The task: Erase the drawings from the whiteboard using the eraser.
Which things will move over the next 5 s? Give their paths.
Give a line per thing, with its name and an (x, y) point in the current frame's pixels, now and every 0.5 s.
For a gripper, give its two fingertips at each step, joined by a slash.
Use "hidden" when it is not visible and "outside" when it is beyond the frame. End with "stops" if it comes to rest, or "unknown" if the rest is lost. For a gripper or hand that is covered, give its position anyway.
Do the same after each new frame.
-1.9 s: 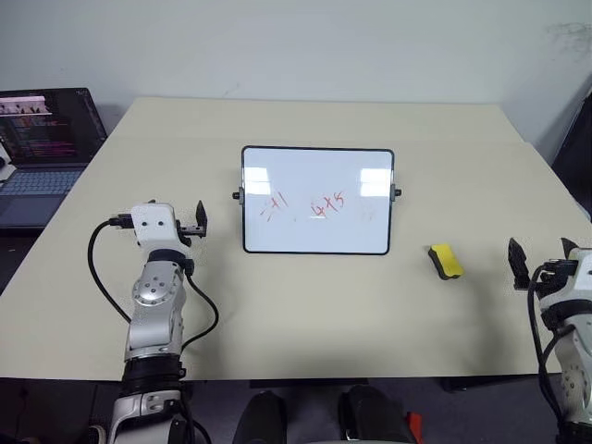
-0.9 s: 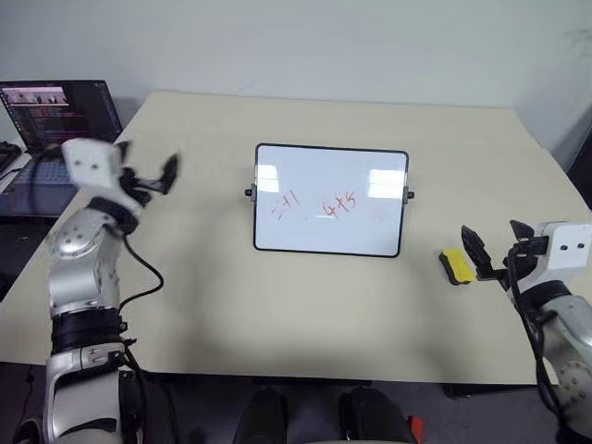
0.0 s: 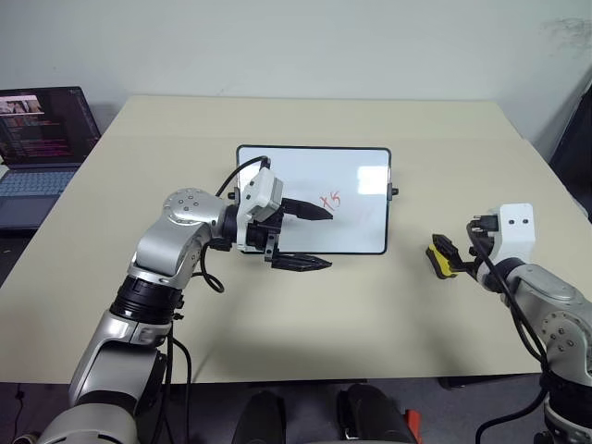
yellow and black eraser: (443, 261) (444, 261) (444, 260) (445, 258) (442, 254) (428, 236) (327, 220) hidden hidden hidden (289, 197)
left gripper: (333, 216)/(332, 264) (331, 218)/(331, 264) (329, 220)/(329, 265) (326, 222)/(327, 267) (316, 226)/(322, 268) (278, 225)/(297, 260) (230, 222)/(256, 248) (219, 227)/(246, 252) (221, 231)/(247, 256) (226, 234)/(251, 259) (230, 233)/(254, 259)
right gripper: (432, 234)/(471, 228) (427, 247)/(465, 239) (427, 249)/(461, 242) (429, 247)/(457, 242) (424, 243)/(451, 239) (409, 228)/(436, 223) (310, 221)/(330, 205) (269, 216)/(285, 196) (265, 225)/(279, 204) (270, 216)/(285, 196) (275, 206)/(290, 186)

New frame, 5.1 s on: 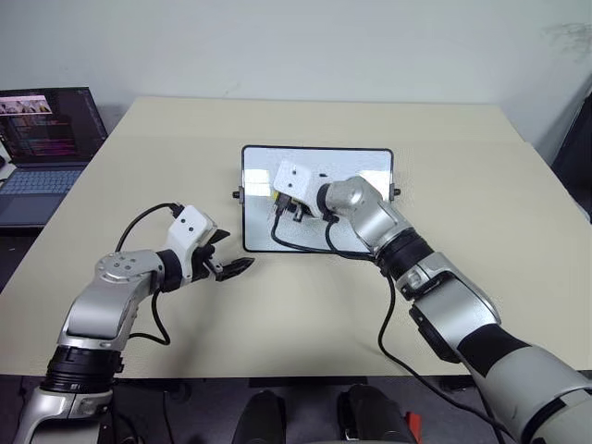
yellow and black eraser: (289, 197) (284, 198) (276, 226) (292, 203) (295, 205) (301, 221) (318, 223) (335, 224) (329, 211) (314, 219) (352, 187)
left gripper: (230, 233)/(254, 259) (233, 231)/(257, 258) (233, 231)/(257, 258) (236, 233)/(260, 259) (239, 234)/(263, 261) (241, 233)/(265, 259) (249, 225)/(272, 253) (256, 217)/(278, 246) (261, 216)/(281, 246) (259, 226)/(278, 257) (265, 229)/(282, 262)
right gripper: (277, 203)/(291, 184) (272, 204)/(288, 185) (265, 232)/(279, 212) (280, 209)/(296, 190) (283, 211)/(298, 191) (289, 226)/(304, 207) (304, 226)/(322, 209) (319, 225)/(340, 211) (314, 211)/(336, 198) (300, 222)/(319, 204) (339, 189)/(359, 173)

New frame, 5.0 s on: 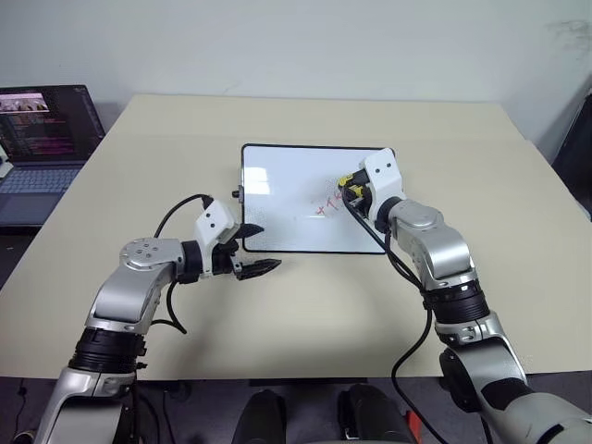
yellow and black eraser: (352, 187) (350, 195) (350, 200) (350, 205) (348, 208) (346, 208) (346, 203) (317, 225) (320, 210) (324, 195) (316, 206)
right gripper: (339, 189)/(359, 173) (335, 196)/(356, 180) (335, 202)/(356, 186) (336, 207)/(356, 191) (334, 209)/(354, 194) (332, 210)/(352, 194) (332, 206)/(352, 190) (304, 228)/(323, 211) (308, 213)/(326, 196) (311, 199)/(329, 181) (304, 210)/(321, 192)

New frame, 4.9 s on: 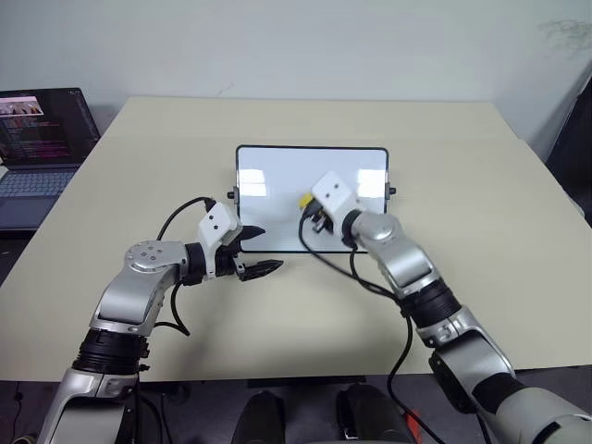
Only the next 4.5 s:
yellow and black eraser: (314, 206) (327, 202) (341, 199) (332, 232) (329, 226) (347, 232) (404, 241) (426, 248) (430, 249) (432, 250)
left gripper: (265, 230)/(284, 262) (264, 232)/(282, 263) (262, 234)/(280, 265) (266, 233)/(284, 265) (268, 234)/(285, 266) (279, 235)/(293, 268) (304, 235)/(314, 272) (334, 237)/(341, 278) (345, 236)/(350, 276) (349, 233)/(355, 273)
right gripper: (302, 211)/(318, 192) (315, 207)/(332, 189) (329, 202)/(346, 185) (321, 237)/(338, 218) (318, 231)/(334, 212) (335, 234)/(354, 219) (388, 237)/(413, 229) (409, 242)/(438, 236) (411, 239)/(447, 235) (413, 236)/(453, 233)

